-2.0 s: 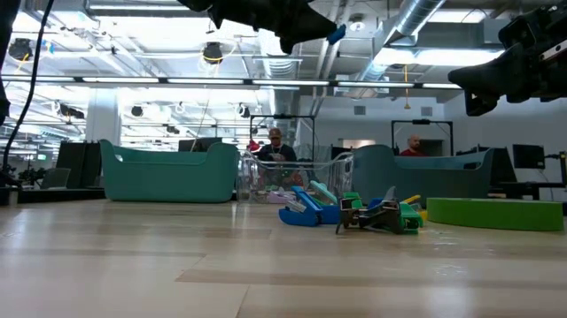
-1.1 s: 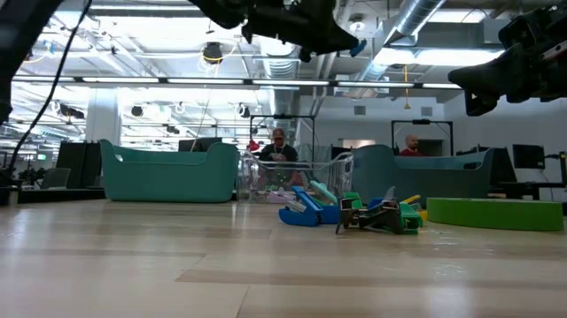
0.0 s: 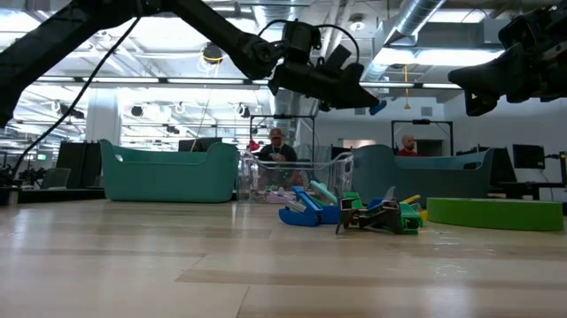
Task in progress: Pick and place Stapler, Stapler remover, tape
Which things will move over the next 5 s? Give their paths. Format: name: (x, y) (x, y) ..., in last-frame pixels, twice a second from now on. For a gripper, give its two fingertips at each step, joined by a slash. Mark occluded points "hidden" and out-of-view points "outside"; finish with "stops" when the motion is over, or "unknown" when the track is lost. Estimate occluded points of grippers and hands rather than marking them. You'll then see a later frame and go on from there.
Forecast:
robot's left gripper: (374, 101)/(376, 100) (371, 102)/(374, 101) (370, 100)/(378, 98) (366, 71)/(373, 65) (335, 62)/(340, 52) (311, 82)/(310, 71) (304, 82)/(298, 67) (301, 67)/(286, 49) (306, 117)/(278, 98) (317, 160)/(287, 152) (315, 193)/(290, 191)

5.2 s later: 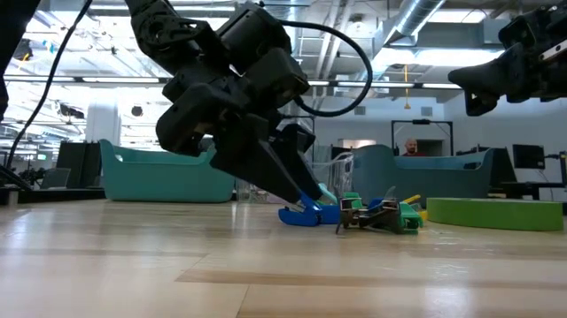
small blue stapler: (301, 209) (300, 209) (300, 209) (305, 194) (317, 137) (323, 106) (327, 83) (331, 62) (334, 50) (357, 57) (367, 97)
robot's left gripper: (316, 195)/(295, 195) (312, 195)/(300, 195) (310, 195)/(302, 195) (313, 181)/(306, 181) (324, 112)/(320, 110) (319, 104)/(319, 102) (327, 78)/(327, 77) (327, 52)/(328, 50) (330, 39)/(332, 38) (353, 46)/(356, 45) (364, 89)/(367, 88)

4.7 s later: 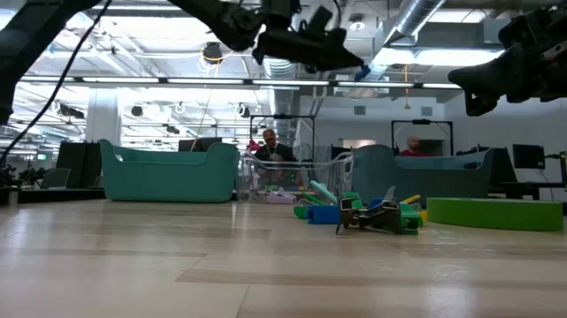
small blue stapler: (362, 72) (369, 113) (370, 117) hidden hidden hidden hidden hidden hidden hidden hidden
robot's left gripper: (358, 62)/(360, 62) (367, 102)/(369, 101) (368, 105)/(371, 105) (370, 104)/(376, 103) (369, 93)/(375, 90) (345, 67)/(348, 61) (296, 47)/(294, 39) (254, 58)/(248, 49) (248, 56)/(242, 47) (234, 13)/outside (230, 6)/outside

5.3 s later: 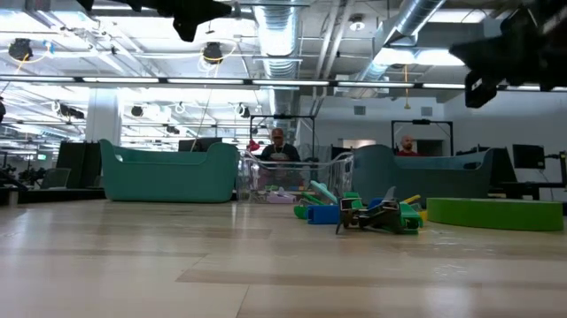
robot's right gripper: (451, 48)/(451, 48) (449, 14)/(449, 14) outside outside (433, 30)/(433, 30) (448, 93)/(436, 104) (475, 164)/(446, 168) (470, 199)/(443, 197) (458, 198)/(432, 195) (456, 197)/(427, 194) (458, 198)/(425, 193)

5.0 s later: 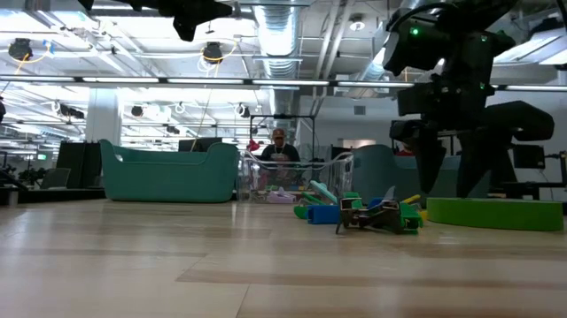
green tape roll: (495, 215) (495, 215) (490, 214) (460, 197) (389, 148) (330, 79) (307, 29) hidden hidden hidden hidden
robot's left gripper: (232, 10)/outside (232, 10)/outside (232, 10)/outside (232, 10)/outside (233, 3)/outside outside outside outside outside outside outside
robot's right gripper: (458, 198)/(425, 193) (462, 220)/(431, 215) (448, 210)/(434, 208) (429, 199)/(419, 197) (362, 140)/(358, 137) (322, 80)/(323, 79) outside outside stops

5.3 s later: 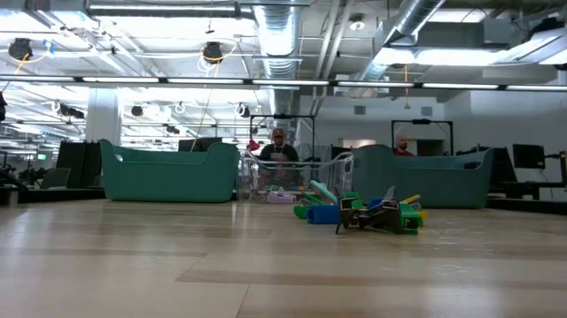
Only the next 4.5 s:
green tape roll: hidden hidden hidden hidden hidden hidden hidden (245, 61) (218, 86) (197, 106)
robot's left gripper: outside outside outside outside outside outside (279, 3)/outside (249, 41)/(251, 34) (223, 70)/(227, 65) (204, 110)/(208, 108)

